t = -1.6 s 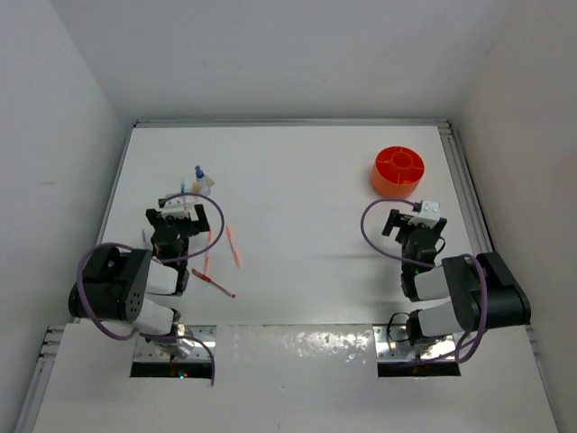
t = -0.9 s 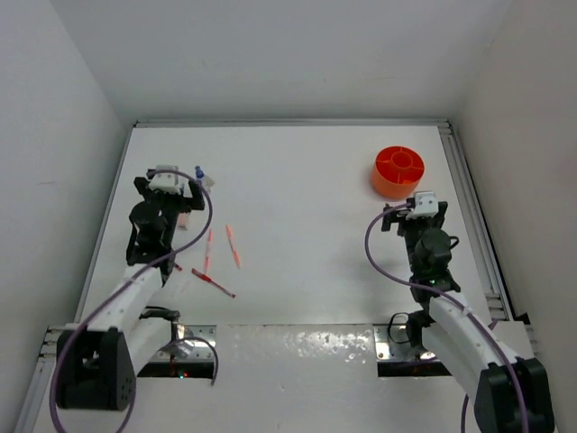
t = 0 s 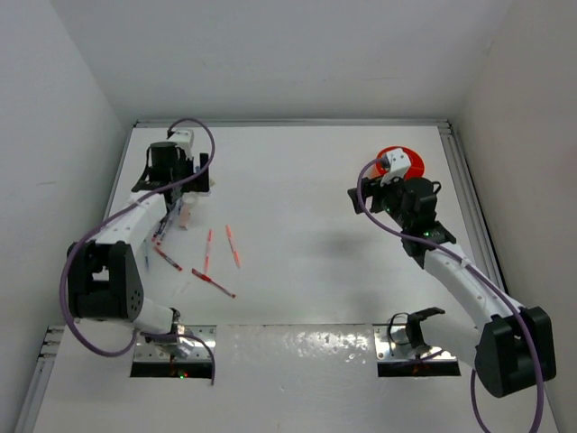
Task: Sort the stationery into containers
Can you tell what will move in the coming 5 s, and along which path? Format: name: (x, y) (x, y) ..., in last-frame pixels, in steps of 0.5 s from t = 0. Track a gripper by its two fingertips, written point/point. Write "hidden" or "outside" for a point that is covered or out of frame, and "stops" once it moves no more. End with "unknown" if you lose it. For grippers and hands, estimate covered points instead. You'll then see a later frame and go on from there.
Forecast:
clear bottle with blue cap: hidden hidden hidden hidden hidden hidden (228, 177) (257, 198) stops
robot's left gripper: (173, 177)/(205, 179) (178, 179)/(204, 182) (179, 179)/(206, 183) (189, 181)/(213, 188) (196, 181)/(206, 184) (197, 178)/(206, 181) (234, 177)/(236, 187) (260, 198)/(260, 208) stops
robot's right gripper: (350, 190)/(373, 181) (343, 192)/(366, 183) (342, 193)/(365, 185) (345, 187)/(369, 177) (348, 187)/(373, 177) (350, 188)/(377, 177) (326, 178)/(344, 161) (278, 205)/(285, 185) (256, 204)/(261, 186) (250, 201)/(253, 190) (250, 197)/(252, 191)

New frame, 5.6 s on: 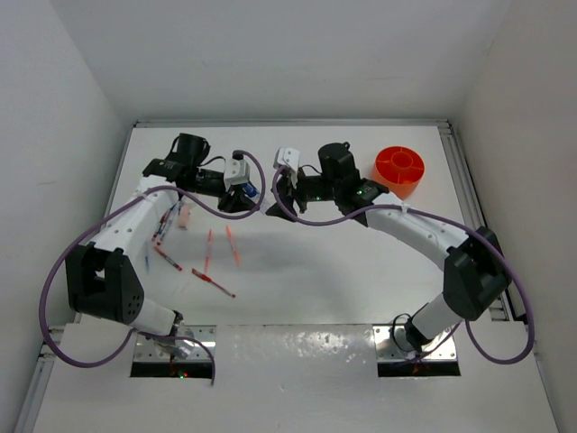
clear bottle with blue cap: (258, 198) (258, 198) (258, 197) (268, 190) (355, 138) (401, 141) (416, 143) (413, 140) (409, 138) (408, 140) hidden
robot's left gripper: (261, 197)/(260, 207) (261, 197)/(261, 207) (261, 197)/(261, 207) (262, 178)/(263, 210) (241, 167)/(256, 193) (223, 170)/(246, 190) (218, 174)/(243, 191) stops
robot's right gripper: (266, 211)/(270, 191) (260, 217)/(264, 200) (256, 211)/(258, 201) (267, 207)/(270, 199) (353, 148)/(362, 145) (406, 149)/(415, 150) (405, 150)/(414, 151) (400, 151)/(409, 152) (399, 149)/(408, 150) (398, 153)/(408, 154) (396, 148)/(411, 149)

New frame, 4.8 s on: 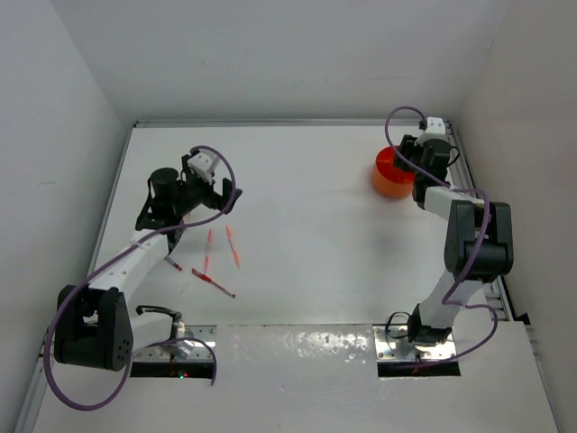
small pink and white stapler: (185, 217) (185, 217) (185, 217) (185, 217) (188, 218) (216, 194) (239, 185) (249, 185) stops
robot's left gripper: (215, 173)/(241, 190) (204, 173)/(231, 183) (183, 183)/(204, 187) (176, 213)/(193, 217) (186, 218)/(192, 219) (220, 186)/(223, 190) (245, 175)/(245, 181) (255, 183)/(254, 189) stops
robot's right gripper: (396, 151)/(410, 152) (385, 144)/(408, 143) (328, 174)/(349, 166) (315, 188)/(335, 178) (315, 192)/(335, 181) (296, 191)/(308, 172) (272, 191)/(277, 166) (257, 186)/(260, 167) (254, 184)/(256, 168) (253, 184)/(255, 173) (253, 183)/(254, 177)

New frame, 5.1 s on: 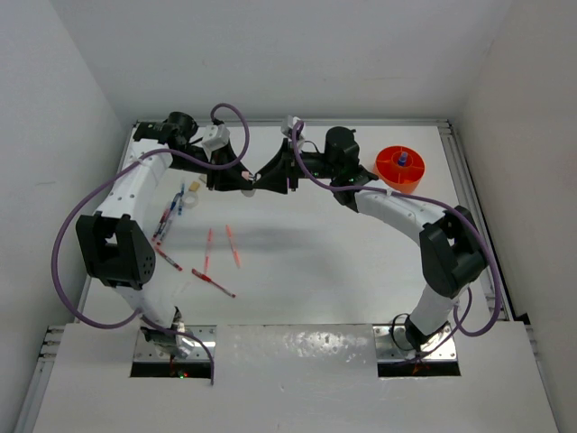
small pink and white stapler: (248, 184) (249, 185) (249, 185) (296, 168) (353, 154) (376, 157) (382, 159) (384, 167) hidden hidden (387, 177)
robot's left gripper: (256, 180)/(255, 186) (256, 181)/(254, 187) (258, 172)/(254, 194) (250, 165)/(246, 194) (217, 167)/(234, 183) (196, 184)/(223, 194) (199, 183)/(225, 193) (201, 180)/(226, 190) (202, 179)/(227, 191) (193, 184)/(213, 190) (173, 227)/(193, 236)
robot's right gripper: (253, 183)/(254, 177) (254, 185)/(254, 178) (253, 186)/(254, 179) (287, 171)/(291, 165) (369, 155)/(376, 153) (381, 163)/(388, 160) (386, 157)/(393, 154) (384, 168)/(391, 165) (382, 170)/(395, 165) (351, 164)/(368, 157) (275, 214)/(289, 205)

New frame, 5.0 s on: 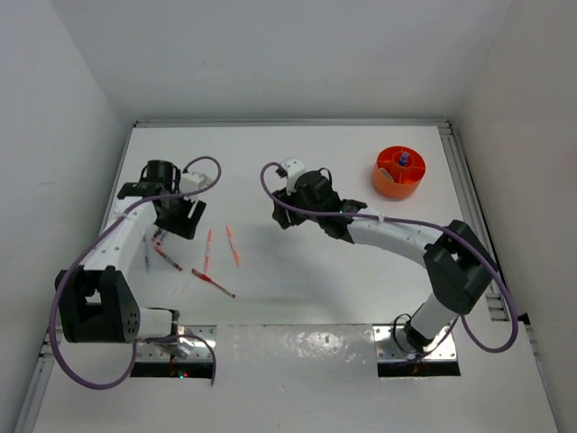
robot's left gripper: (173, 227)/(193, 236) (172, 258)/(183, 270) (178, 276)/(187, 289) (185, 277)/(190, 288) (187, 279)/(192, 289) (187, 281)/(191, 290) (188, 282)/(191, 288) (186, 282)/(190, 289) (186, 285)/(187, 287) (197, 256)/(199, 258) (214, 206)/(216, 208)
robot's right gripper: (275, 214)/(289, 205) (265, 234)/(279, 224) (280, 247)/(295, 238) (283, 248)/(297, 239) (288, 246)/(302, 237) (292, 243)/(306, 234) (297, 240)/(311, 232) (300, 236)/(315, 228) (304, 236)/(319, 227) (300, 227)/(315, 218) (282, 215)/(295, 202)

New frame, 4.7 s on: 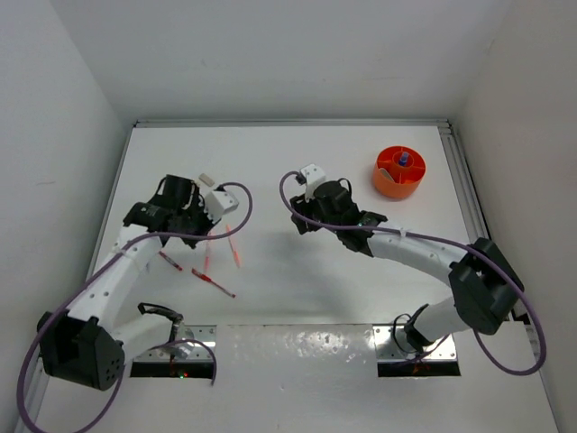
pink highlighter pen: (208, 251) (208, 251) (208, 251) (208, 251) (213, 249) (236, 224) (267, 195) (286, 207) (264, 213) (254, 213) (252, 212)
clear pen cap: hidden hidden hidden hidden hidden hidden (191, 188) (222, 182) (225, 186) stops
robot's left gripper: (204, 235)/(206, 237) (207, 193)/(209, 195) (142, 201)/(145, 201) (131, 209)/(135, 209) (131, 206)/(134, 206) (144, 203)/(147, 203) (201, 192)/(202, 194) (225, 186)/(224, 187) (228, 190)/(227, 191) stops
robot's right gripper: (293, 217)/(308, 208) (269, 214)/(280, 202) (203, 223)/(216, 217) (205, 241)/(217, 235) (213, 241)/(215, 240) (218, 231)/(219, 230) (267, 187)/(268, 187) (277, 196)/(278, 196) (254, 207)/(255, 207) (243, 204)/(244, 203) (242, 204)/(243, 204)

